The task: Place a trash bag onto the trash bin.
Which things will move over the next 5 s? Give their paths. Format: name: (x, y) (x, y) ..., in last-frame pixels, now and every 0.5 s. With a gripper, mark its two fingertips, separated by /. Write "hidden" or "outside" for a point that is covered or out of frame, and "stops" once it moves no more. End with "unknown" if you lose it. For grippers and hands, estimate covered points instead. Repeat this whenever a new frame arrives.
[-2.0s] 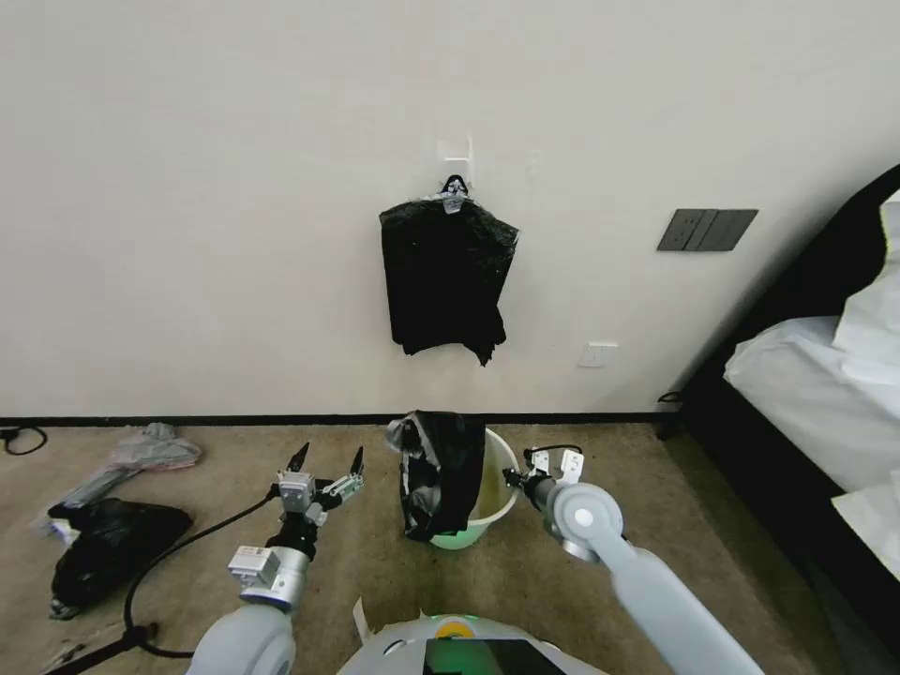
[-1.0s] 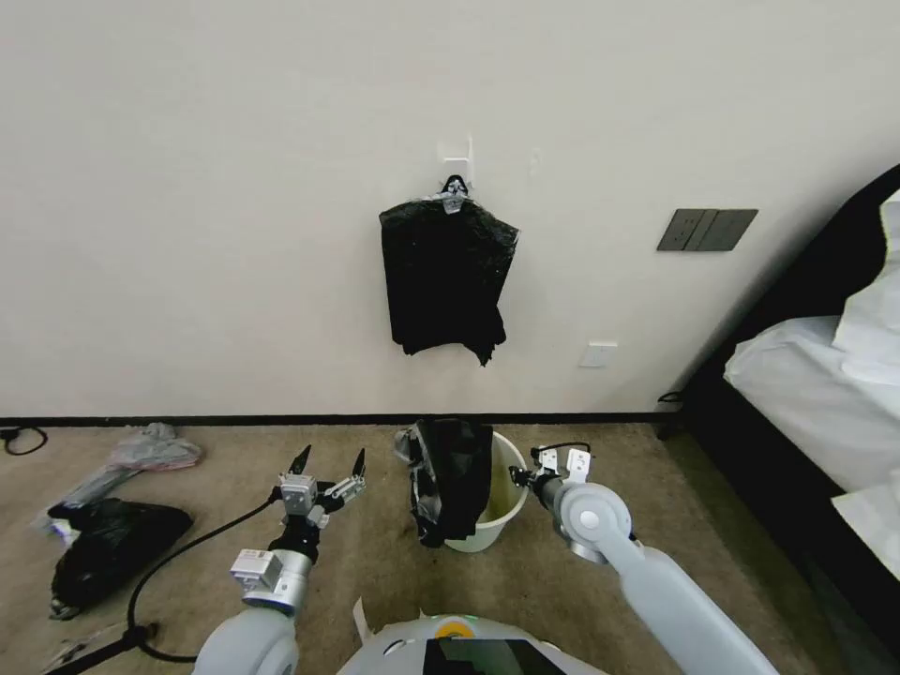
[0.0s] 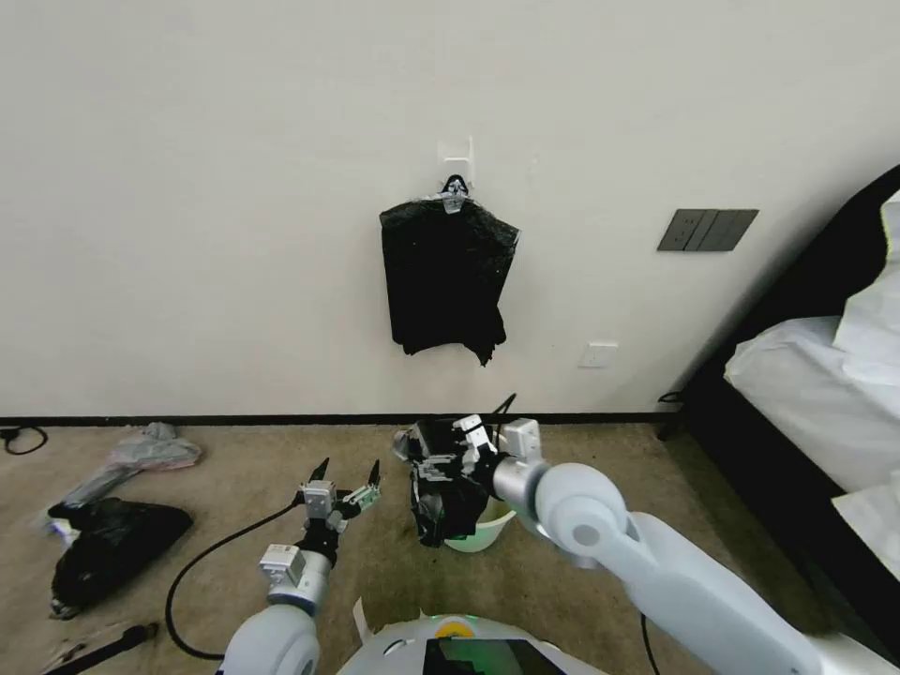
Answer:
black trash bag: (449, 478) (449, 478) (449, 478) (449, 478) (449, 477) (449, 477) (446, 477) (440, 471) (443, 461) (454, 444) (464, 446)
white trash bin: (474, 489) (474, 489) (474, 489) (474, 489) (473, 489) (472, 489) (469, 487) (463, 478) stops
robot's left gripper: (329, 460)/(378, 461) (337, 460)/(385, 461) (365, 470)/(410, 472) (387, 462)/(427, 457) (406, 470)/(444, 464) (413, 470)/(444, 465) (424, 472)/(434, 470) (422, 467)/(422, 467) (411, 462)/(411, 462) (414, 456)/(414, 456) (416, 447)/(417, 447)
robot's right gripper: (452, 438)/(411, 454) (448, 445)/(424, 455) (448, 456)/(447, 456) (452, 456)/(451, 456) (452, 457)/(452, 457) (454, 457)/(454, 457) (456, 457)/(456, 457) (465, 454)/(465, 454) (479, 427)/(478, 427) (504, 419)/(504, 419) (527, 446)/(526, 446)

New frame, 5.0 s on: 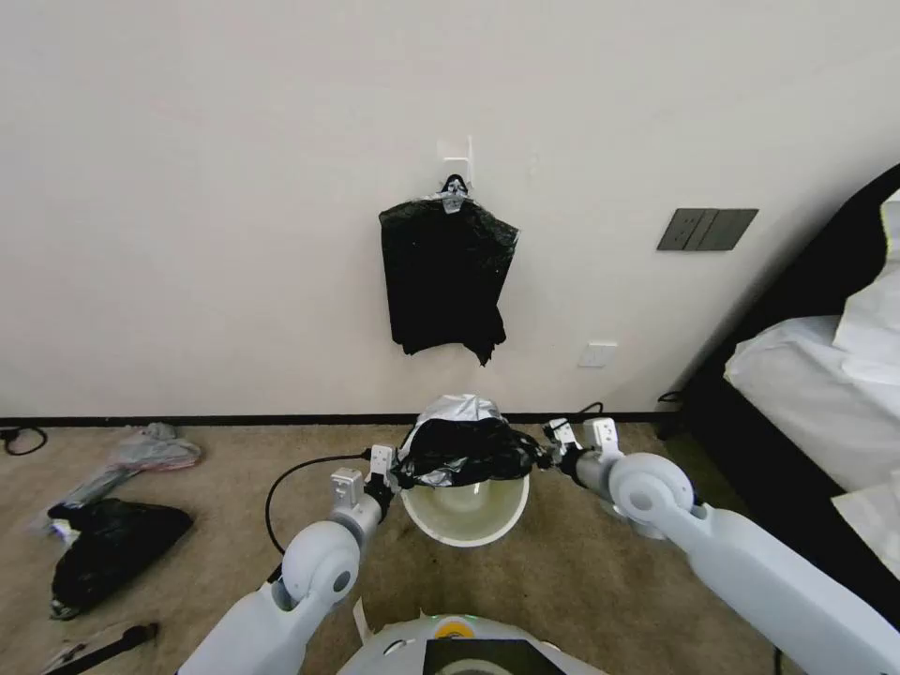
black trash bag: (464, 446) (470, 449) (465, 443) (459, 439) (462, 456) (464, 469) (470, 475) (470, 475) (471, 475) (472, 477) (476, 482)
white trash bin: (463, 480) (463, 471) (458, 462) (448, 458) (445, 473) (444, 481) (451, 488) (451, 487) (454, 488) (457, 491) (461, 500)
robot's left gripper: (416, 447)/(417, 447) (417, 437)/(418, 437) (413, 439)/(413, 439) (402, 436)/(402, 436) (404, 437)/(404, 437) (408, 437)/(408, 437) (414, 441)/(414, 442) (415, 440)/(415, 440) (416, 442)/(417, 442) (418, 444)/(418, 444) (421, 448)/(422, 448)
robot's right gripper: (527, 446)/(526, 446) (525, 490)/(524, 490) (524, 472)/(515, 474) (554, 437)/(519, 448) (524, 407)/(490, 418) (513, 412)/(485, 419) (497, 417)/(479, 419) (489, 419)/(487, 419) (490, 415)/(484, 415) (488, 414)/(486, 414) (486, 408)/(486, 408)

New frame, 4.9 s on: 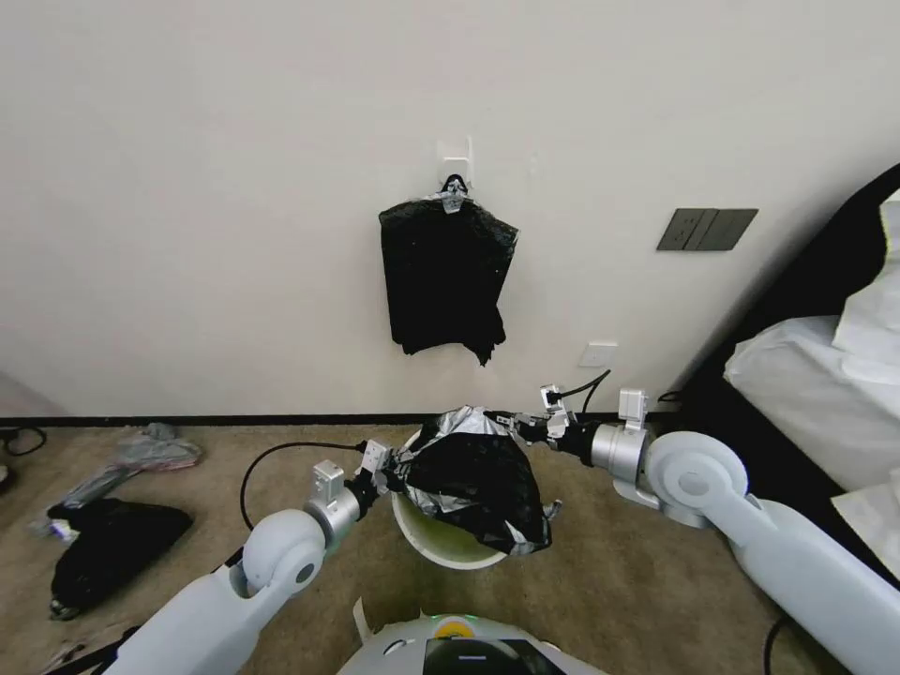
black trash bag: (475, 480) (477, 494) (485, 499) (487, 508) (488, 503) (468, 475) (449, 446) stops
white trash bin: (460, 495) (465, 520) (470, 524) (471, 529) (472, 527) (459, 499) (446, 471) (446, 477) (447, 478) (448, 478) (444, 468)
robot's left gripper: (420, 447)/(421, 447) (428, 458)/(429, 459) (436, 460)/(436, 461) (442, 455)/(442, 455) (441, 458)/(442, 458) (434, 453)/(434, 453) (403, 435)/(403, 435) stops
robot's right gripper: (487, 411)/(487, 411) (469, 406)/(468, 406) (478, 410)/(477, 410) (487, 438)/(486, 438) (484, 431)/(480, 434) (516, 404)/(494, 410) (520, 413)/(484, 432) (481, 451)/(447, 484) (479, 458)/(459, 478) (473, 469)/(471, 472) (475, 478)/(475, 478)

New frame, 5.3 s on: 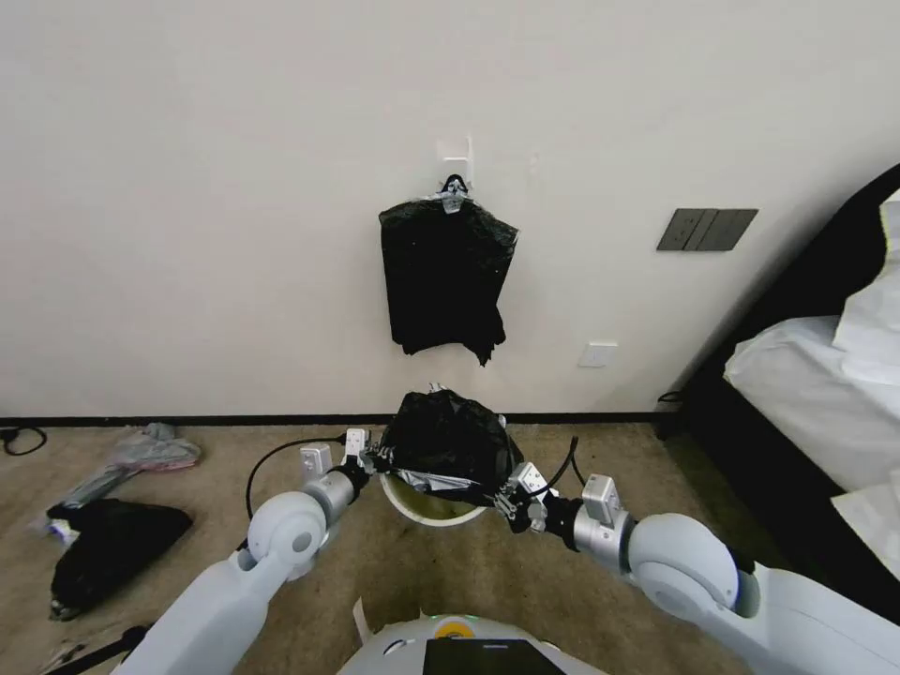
black trash bag: (447, 444) (446, 447) (449, 448) (453, 452) (456, 459) (450, 461) (440, 458) (432, 457) (446, 468) (454, 477) (460, 474)
white trash bin: (442, 463) (441, 456) (446, 457) (452, 462) (454, 468) (449, 469) (440, 467) (432, 465) (445, 477) (454, 487) (460, 484)
robot's left gripper: (399, 439)/(399, 439) (392, 434)/(393, 434) (404, 433)/(404, 433) (405, 434)/(405, 434) (406, 445)/(407, 445) (406, 453)/(406, 453) (393, 443)/(394, 443) (386, 444)/(387, 444) (407, 456)/(407, 456) stops
robot's right gripper: (474, 484)/(474, 484) (476, 507)/(476, 507) (451, 513)/(451, 514) (446, 520)/(446, 521) (443, 529)/(443, 530) (443, 534)/(443, 534) (456, 519)/(439, 538) (482, 490)/(454, 515) (476, 469)/(471, 473) (453, 462)/(453, 463) (447, 466)/(447, 466)

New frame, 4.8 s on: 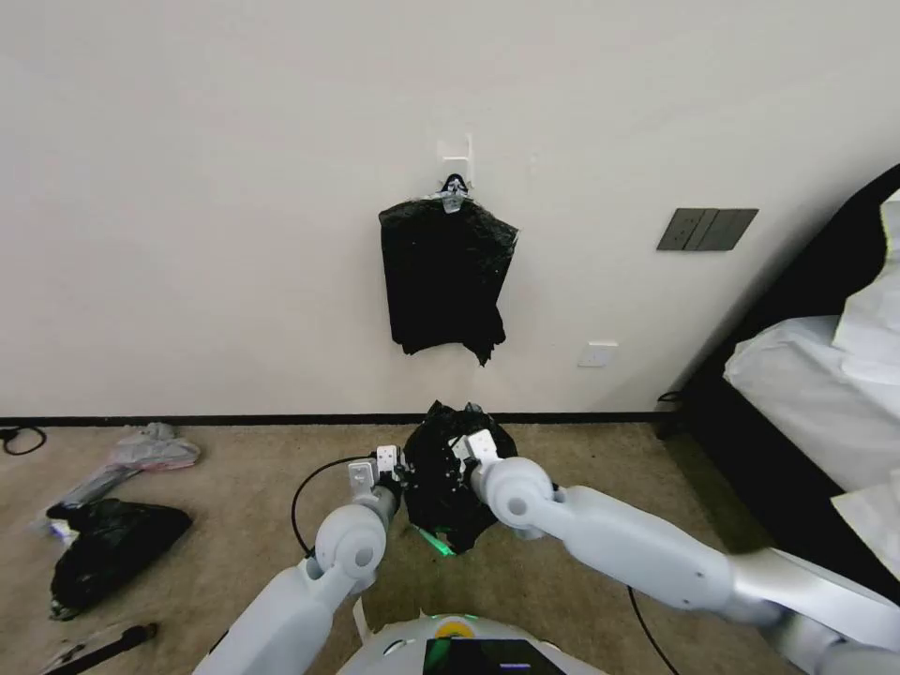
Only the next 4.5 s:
robot's left gripper: (413, 458)/(413, 458) (414, 455)/(414, 455) (414, 454)/(415, 454) (415, 456)/(416, 456) (415, 457)/(416, 457) (408, 461)/(409, 461) (402, 472)/(411, 470) (379, 450)/(410, 450) (326, 427)/(374, 430) (325, 440)/(376, 445)
robot's right gripper: (448, 468)/(448, 468) (445, 468)/(445, 468) (447, 473)/(447, 473) (443, 476)/(443, 476) (447, 477)/(447, 477) (439, 475)/(427, 480) (468, 446)/(432, 464) (505, 432)/(463, 446) (588, 423)/(537, 431) (591, 446)/(535, 449)

